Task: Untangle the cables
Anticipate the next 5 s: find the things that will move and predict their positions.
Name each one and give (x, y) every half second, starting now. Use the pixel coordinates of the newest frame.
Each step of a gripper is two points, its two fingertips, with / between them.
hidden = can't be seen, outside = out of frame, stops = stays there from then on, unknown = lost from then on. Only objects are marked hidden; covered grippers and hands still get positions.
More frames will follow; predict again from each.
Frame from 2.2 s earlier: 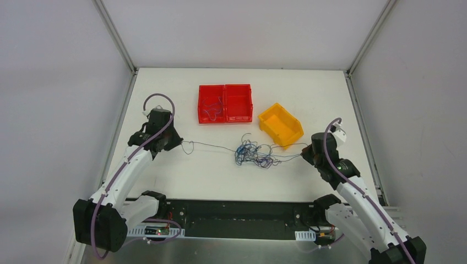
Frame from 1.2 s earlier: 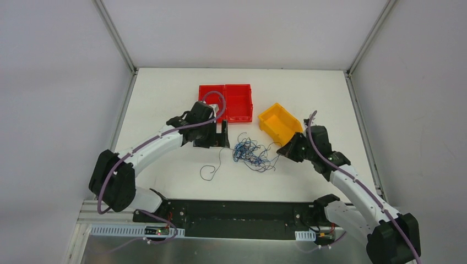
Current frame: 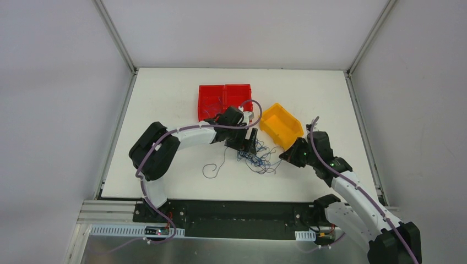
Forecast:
tangle of blue and dark cables: (250, 156) (236, 153) (224, 150) (219, 149) (218, 150) (218, 150) (219, 150) (222, 151) (214, 150) (206, 150) (207, 149)
thin dark cable: (261, 156) (257, 155) (246, 150) (237, 147) (233, 147) (234, 147) (237, 146) (254, 145) (280, 143) (286, 147) (271, 160)
thin dark cable: (255, 158) (245, 156) (232, 152) (226, 150) (225, 151) (225, 151) (226, 151) (230, 152) (218, 151) (211, 152) (212, 151)
robot's left gripper: (242, 149)/(256, 153) (236, 153)/(236, 153) (205, 147)/(205, 147) (206, 151)/(207, 151) (207, 151)/(207, 151) (207, 152)/(207, 152) (206, 151)/(207, 151) (205, 150)/(205, 150) (193, 151)/(194, 151) (179, 150)/(179, 150) (185, 147)/(185, 147)
robot's right gripper: (280, 156)/(280, 156) (288, 159)/(288, 159) (305, 158)/(305, 158) (275, 155)/(288, 162) (263, 144)/(277, 152) (262, 140)/(267, 144) (273, 131)/(273, 131) (310, 132)/(310, 132) (339, 131)/(339, 131) (338, 130)/(338, 130) (286, 142)/(286, 142)

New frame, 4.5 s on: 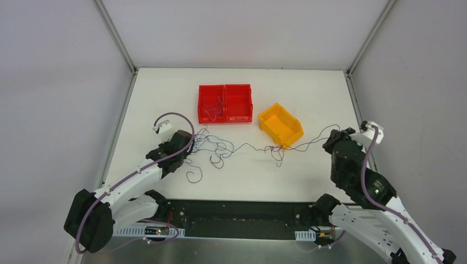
thin dark cable: (286, 147) (270, 162) (263, 170) (262, 175) (264, 178) (265, 177) (271, 168) (283, 156) (290, 147) (281, 150) (277, 151)
thin dark cable: (211, 152) (212, 151) (212, 150) (212, 150) (212, 150) (212, 150) (212, 150) (214, 150) (221, 152) stops
robot's left gripper: (179, 150)/(179, 150) (185, 146)/(185, 146) (186, 147)/(186, 147) (186, 147)/(186, 147) (186, 147)/(186, 147) (186, 147)/(186, 147) (186, 147)/(186, 146) (186, 147)/(186, 147) (184, 149)/(190, 148) (193, 141)/(211, 141) (211, 128)/(230, 136)
robot's right gripper: (334, 130)/(334, 130) (284, 144)/(284, 144) (268, 159)/(268, 159) (251, 167)/(269, 163) (247, 172)/(267, 167) (253, 180)/(269, 176) (268, 174)/(268, 174) (304, 149)/(304, 149) (311, 141)/(311, 141) (284, 138)/(284, 138) (280, 141)/(280, 141)

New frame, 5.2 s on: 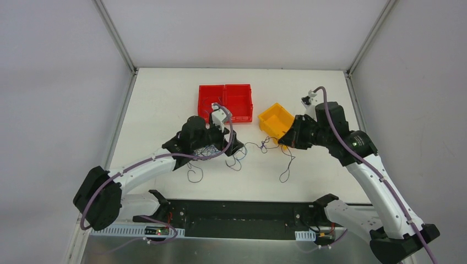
thin dark cable: (277, 151) (277, 151) (287, 150) (304, 151) (294, 125) (286, 109) (284, 119) (282, 127) stops
robot's left gripper: (231, 131)/(244, 144) (249, 138)/(254, 148) (241, 141)/(241, 141) (205, 146)/(205, 146) (206, 150)/(206, 150) (208, 149)/(208, 149) (208, 148)/(208, 148) (207, 148)/(207, 148) (207, 148)/(207, 148) (210, 149)/(210, 149) (215, 150)/(215, 150)
robot's right gripper: (280, 141)/(280, 141) (279, 141)/(279, 141) (292, 140)/(292, 140) (313, 140)/(313, 140) (301, 115)/(301, 115) (285, 98)/(285, 98) (277, 123)/(277, 123) (276, 126)/(276, 126) (278, 125)/(278, 125) (279, 121)/(282, 122) (273, 114)/(290, 118)

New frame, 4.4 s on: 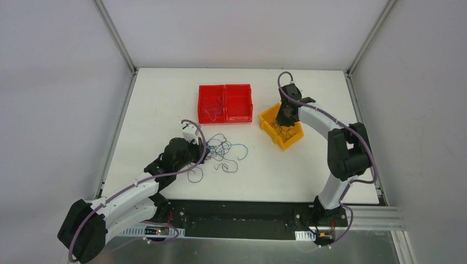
tangle of blue and dark cables: (216, 152) (218, 153) (219, 154) (218, 154) (217, 152) (217, 152) (221, 152) (233, 153) (238, 154) (241, 155) (234, 153)
thin dark cable: (222, 155) (224, 156) (228, 157) (233, 157) (234, 156) (233, 156) (242, 153) (259, 153) (261, 156) stops
robot's left gripper: (210, 149)/(210, 149) (214, 150)/(214, 150) (227, 151)/(227, 151) (228, 144)/(243, 153) (192, 143)/(212, 141) (193, 152)/(212, 149) (198, 145)/(198, 145) (189, 144)/(189, 144) (201, 145)/(218, 143) (222, 147)/(239, 148) (232, 149)/(236, 151)
robot's right gripper: (279, 123)/(281, 124) (273, 112)/(289, 116) (267, 128)/(286, 131) (270, 136)/(288, 138) (244, 153)/(261, 151) (236, 159)/(248, 156) (247, 152)/(247, 152) (286, 145)/(286, 145) (277, 152)/(277, 152) stops

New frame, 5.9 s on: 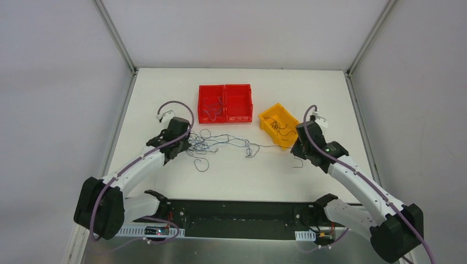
tangle of blue and dark cables: (204, 145) (194, 142) (198, 142) stops
thin dark cable: (260, 149) (282, 153) (271, 156) (271, 159) (271, 159) (269, 157) (272, 144) (280, 122) (288, 102) (291, 101) (284, 119)
robot's left gripper: (184, 143)/(184, 143) (175, 147)/(175, 147) (181, 145)/(181, 145) stops
robot's right gripper: (294, 149)/(294, 149) (293, 148)/(293, 148) (263, 156)/(278, 158) (261, 151)/(281, 154) (261, 151)/(278, 154) (268, 152)/(268, 152) (262, 138)/(262, 138) (275, 123)/(275, 123) (287, 93)/(287, 93) (287, 98)/(287, 98) (279, 120)/(279, 120)

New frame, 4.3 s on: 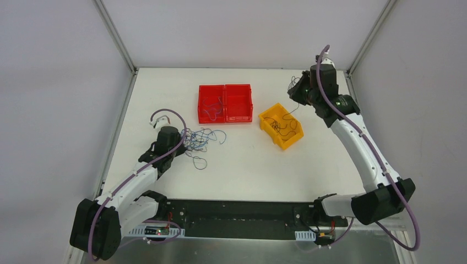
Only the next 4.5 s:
tangle of blue and dark cables: (198, 141) (198, 141) (198, 141) (208, 143) (223, 148) (223, 147) (223, 147) (220, 146) (216, 146) (210, 147)
thin dark cable: (293, 94) (285, 117) (283, 124) (281, 126) hidden (281, 127) (281, 127) (279, 125) stops
robot's left gripper: (182, 143)/(182, 143) (182, 143)/(182, 143) (182, 143)/(182, 143) (188, 142)/(188, 142) (211, 143)/(211, 143) (214, 142)/(214, 142) (214, 142)/(214, 142) (206, 142)/(206, 142) (184, 144)/(184, 144) (178, 146)/(179, 146)
robot's right gripper: (290, 92)/(290, 92) (281, 116)/(281, 116) (276, 130)/(276, 130) (274, 115)/(285, 118) (248, 139)/(265, 138) (239, 160)/(255, 155) (239, 161)/(253, 156) (253, 153)/(253, 153) (297, 140)/(297, 140) (283, 142)/(283, 142)

